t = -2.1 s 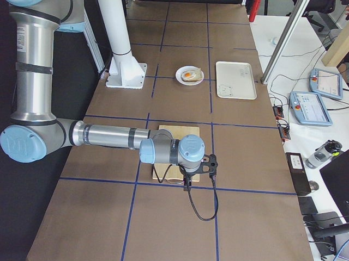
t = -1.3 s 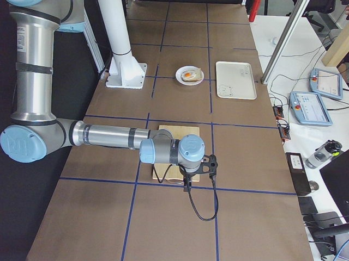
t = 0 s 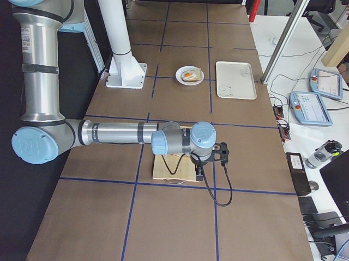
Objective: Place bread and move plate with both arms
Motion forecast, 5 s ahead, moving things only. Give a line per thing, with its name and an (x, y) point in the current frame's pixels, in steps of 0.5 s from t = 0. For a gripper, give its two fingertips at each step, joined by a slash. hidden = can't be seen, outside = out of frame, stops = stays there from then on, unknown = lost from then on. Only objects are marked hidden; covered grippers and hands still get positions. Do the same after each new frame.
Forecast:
robot's right gripper: (198, 157)/(199, 176) (194, 150)/(191, 168) (187, 144)/(185, 160) (185, 142)/(183, 157) (187, 144)/(185, 158) (185, 147)/(182, 161) (184, 149)/(182, 161) (183, 151)/(182, 158) stops

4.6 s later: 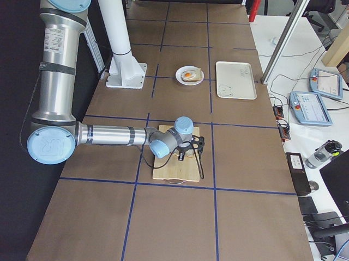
plain bread slice: (184, 151) (184, 150) (185, 149) (188, 138) (192, 124) (197, 105) (204, 73) (196, 67) (191, 67) (191, 72) (191, 73)
robot's right gripper: (183, 153)/(182, 158) (183, 153)/(182, 157) (184, 153)/(183, 154) (184, 145)/(184, 145) (186, 130)/(186, 130) (199, 102)/(199, 102) (201, 72)/(201, 72) (191, 63)/(191, 63) (191, 68)/(191, 68) (191, 75)/(191, 75) (191, 75)/(191, 77)

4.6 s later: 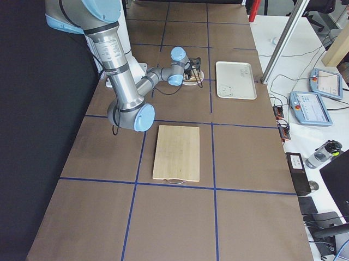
robot's left gripper: outside outside outside (202, 9)/(201, 13) (203, 20)/(204, 21) (203, 29)/(204, 29) (198, 39)/(201, 35) (192, 50)/(194, 46) (189, 56)/(191, 52) (187, 61)/(190, 57) (187, 64)/(190, 60)
robot's right gripper: (191, 75)/(191, 76) (191, 73)/(191, 77) (196, 68)/(195, 80) (203, 70)/(202, 81) (203, 77)/(206, 87) (205, 83)/(209, 93) (206, 85)/(209, 97) (206, 86)/(209, 98) stops

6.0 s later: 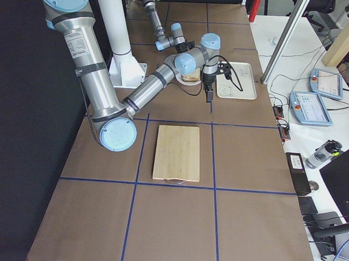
plain bread slice: (191, 73) (191, 73) (192, 73) (195, 72) (199, 69) (210, 70) (224, 72) (237, 73) stops
white plate with egg toast: (190, 76) (190, 76) (191, 76) (193, 74) (197, 71) (208, 72) (221, 75) (234, 77) stops
robot's left gripper: (186, 69)/(188, 66) (186, 70)/(188, 68) (187, 70)/(188, 69) (188, 69)/(188, 69) (193, 65)/(193, 64) (210, 62)/(210, 61) (223, 68)/(223, 67) (226, 71)/(227, 71) (227, 70)/(228, 69) (221, 57)/(228, 55) (220, 34)/(227, 32)
robot's right gripper: (205, 90)/(208, 102) (205, 90)/(208, 102) (206, 91)/(208, 103) (205, 91)/(208, 103) (205, 94)/(208, 106) (204, 99)/(207, 112) (205, 99)/(208, 113) (206, 100)/(208, 113) (206, 100)/(209, 114) (206, 101)/(208, 115) (202, 110)/(206, 124)

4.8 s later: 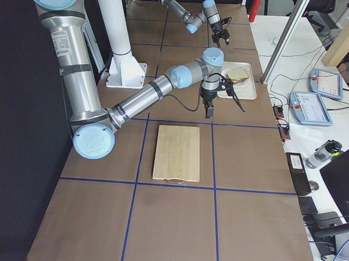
robot's left gripper: (220, 46)/(227, 44) (219, 23)/(224, 22) (213, 11)/(215, 13) (204, 2)/(204, 6) outside/(193, 3) outside stops
robot's right gripper: (204, 104)/(207, 118) (199, 120)/(203, 135) (185, 145)/(189, 162) (192, 153)/(194, 172) (189, 155)/(190, 174) (189, 155)/(190, 174) (188, 157)/(188, 177) (188, 158)/(188, 177) (188, 161)/(188, 180) (188, 167)/(187, 186) (190, 170)/(190, 190)

